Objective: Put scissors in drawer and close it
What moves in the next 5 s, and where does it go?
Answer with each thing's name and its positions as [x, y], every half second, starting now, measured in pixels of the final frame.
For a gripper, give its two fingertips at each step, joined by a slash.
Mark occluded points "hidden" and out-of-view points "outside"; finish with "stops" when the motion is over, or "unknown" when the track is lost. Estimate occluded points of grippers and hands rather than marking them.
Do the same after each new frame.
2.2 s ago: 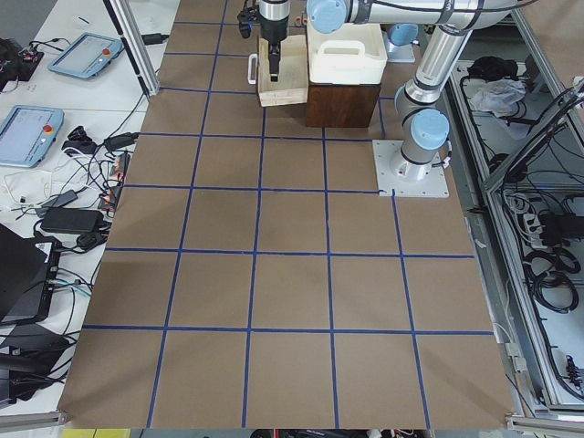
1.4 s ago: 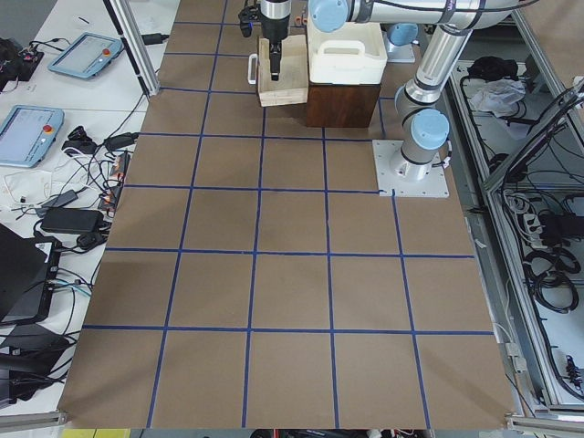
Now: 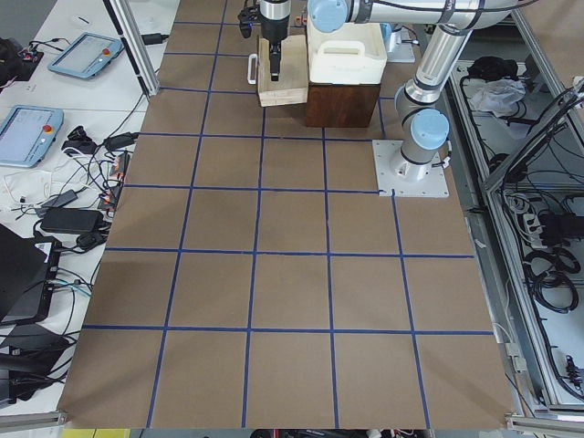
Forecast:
robot's right gripper: outside outside [303, 5]/[287, 3] [309, 9]/[292, 8] [313, 11]/[297, 10] [314, 13]/[299, 12] [312, 13]/[302, 13] [309, 13]/[304, 13] [307, 9]/[302, 9] stops

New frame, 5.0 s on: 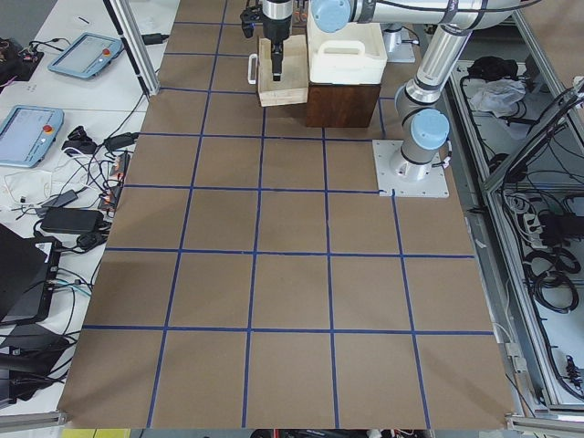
orange-handled scissors: [300, 14] [293, 20] [286, 27] [278, 33] [277, 47] [275, 61] [275, 68] [275, 71] [274, 76] stops
robot's left gripper: [277, 82]/[277, 63] [277, 82]/[277, 63] [277, 82]/[277, 63] [277, 82]/[277, 63] [277, 82]/[276, 63] [277, 83]/[276, 63] [276, 83]/[276, 64] [277, 83]/[277, 64] [277, 84]/[277, 65] [275, 86]/[274, 67] [268, 93]/[268, 74]
robot's right gripper: [304, 5]/[299, 5] outside outside outside [269, 22]/[263, 21] [276, 53]/[270, 53] [279, 61]/[273, 61] [279, 62]/[273, 62] [285, 60]/[267, 59] [280, 45]/[258, 41] [276, 0]/outside

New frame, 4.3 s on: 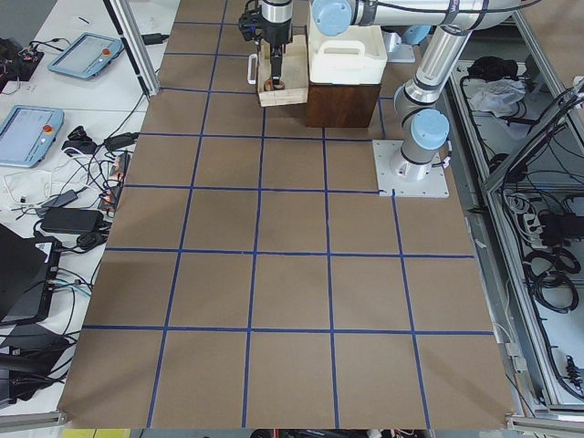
robot's left gripper: [276, 85]/[275, 66] [271, 91]/[271, 72] [260, 94]/[260, 75] [242, 81]/[243, 62] [236, 77]/[236, 60] [232, 81]/[231, 64] [234, 86]/[232, 70] [239, 91]/[237, 75] [245, 91]/[242, 76] [250, 91]/[247, 76] [254, 88]/[251, 73]
robot's right gripper: [284, 53]/[262, 51] [274, 14]/[253, 7] outside outside outside outside stops

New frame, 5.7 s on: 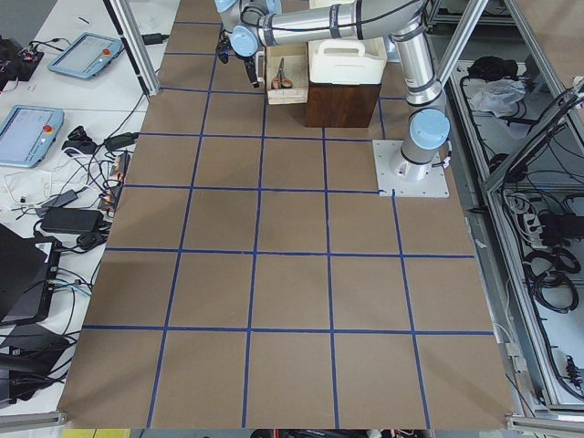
orange-handled scissors: [281, 77] [281, 77] [281, 77] [283, 77] [286, 76] [290, 76] [295, 76] [299, 76] [301, 76] hidden hidden
wooden drawer with white handle: [289, 69] [289, 69] [289, 69] [291, 69] [294, 69] [299, 69] [303, 68] [308, 68] [313, 68] [319, 68] [325, 68]
robot's left gripper: [258, 87]/[254, 72] [255, 88]/[251, 73] [257, 86]/[252, 71] [262, 85]/[256, 71] [266, 85]/[260, 72] [270, 84]/[263, 71] [274, 83]/[268, 70] [278, 83]/[272, 71] [283, 83]/[277, 71] [291, 79]/[286, 68] [296, 78]/[291, 67]

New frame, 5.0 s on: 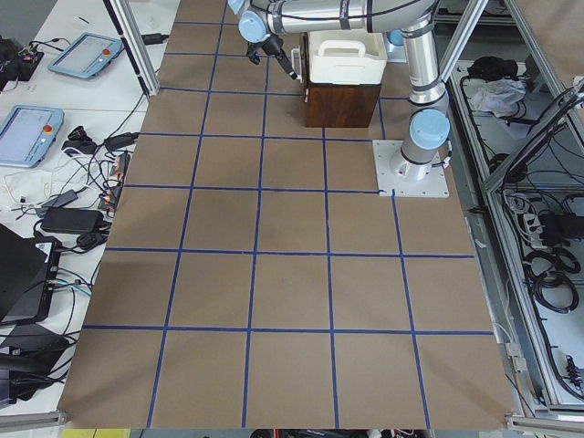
robot's left gripper: [296, 78]/[291, 67] [298, 77]/[292, 67] [299, 77]/[294, 67] [300, 77]/[295, 67] [296, 78]/[290, 67] [270, 79]/[264, 66] [249, 72]/[246, 56] [236, 77]/[237, 59] [245, 80]/[244, 60] [262, 80]/[261, 60] [268, 82]/[267, 62]

